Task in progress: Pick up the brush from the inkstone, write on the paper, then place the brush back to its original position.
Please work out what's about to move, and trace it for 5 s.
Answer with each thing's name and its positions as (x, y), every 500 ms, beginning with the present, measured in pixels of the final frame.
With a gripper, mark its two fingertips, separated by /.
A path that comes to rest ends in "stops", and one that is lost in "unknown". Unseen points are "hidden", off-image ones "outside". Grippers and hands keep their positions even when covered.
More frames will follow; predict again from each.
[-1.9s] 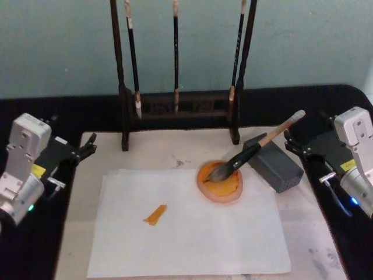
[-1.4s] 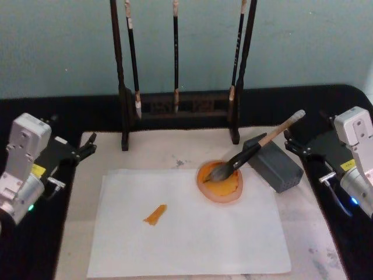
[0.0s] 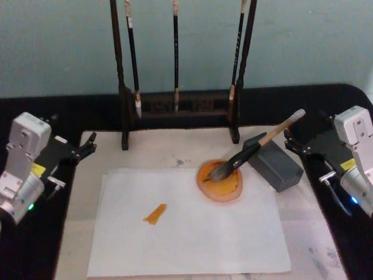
robot's right gripper: (286, 130)/(319, 111) (286, 130)/(319, 111) (287, 130)/(320, 118) (293, 132)/(317, 139) (298, 118)/(314, 133) (286, 108)/(296, 125) (285, 107)/(295, 125) (281, 108)/(292, 126) (282, 107)/(292, 125) (282, 110)/(290, 123) (286, 115)/(288, 119)

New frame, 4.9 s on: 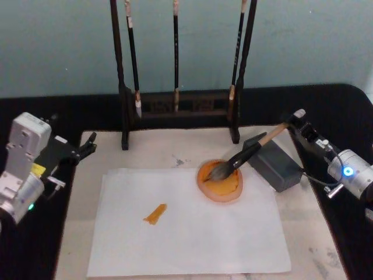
large wooden-handled calligraphy brush: (252, 149) (253, 147) (255, 145) (262, 141) (256, 133) (235, 141) (214, 149) (196, 159) (184, 172) (183, 171) (190, 164)
robot's right gripper: (285, 114)/(289, 120) (286, 116)/(288, 119) (287, 112)/(290, 115) (294, 105)/(297, 107) (289, 87)/(292, 88) (258, 82)/(263, 79) (220, 101)/(225, 96) (189, 120)/(193, 114) (171, 140)/(175, 134) (178, 135)/(182, 129) (185, 129)/(190, 124)

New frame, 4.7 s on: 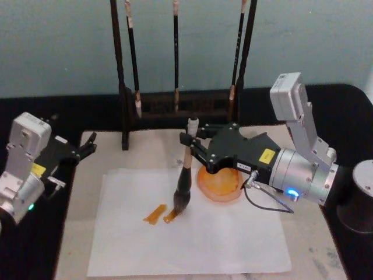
large wooden-handled calligraphy brush: (186, 168) (192, 162) (193, 160) (195, 141) (202, 127) (231, 122) (256, 121) (261, 136) (262, 142) (259, 146) (257, 148)
robot's right gripper: (182, 132)/(186, 126) (188, 126)/(193, 120) (189, 125)/(194, 119) (198, 100)/(203, 94) (215, 82)/(220, 79) (266, 67)/(269, 68) (293, 79)/(295, 82) (297, 99)/(299, 102) (297, 105)/(299, 109) (293, 110)/(295, 114) (291, 114)/(293, 118)

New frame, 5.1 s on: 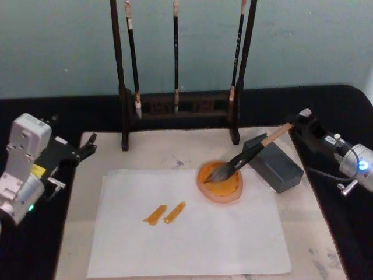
robot's right gripper: (290, 115)/(292, 119) (288, 117)/(290, 121) (290, 119)/(291, 123) (290, 120)/(291, 124) (290, 119)/(292, 124) (287, 113)/(293, 129) (286, 110)/(294, 132) (293, 111)/(301, 133) (301, 117)/(319, 133) (286, 118)/(320, 115) (271, 121)/(307, 110)

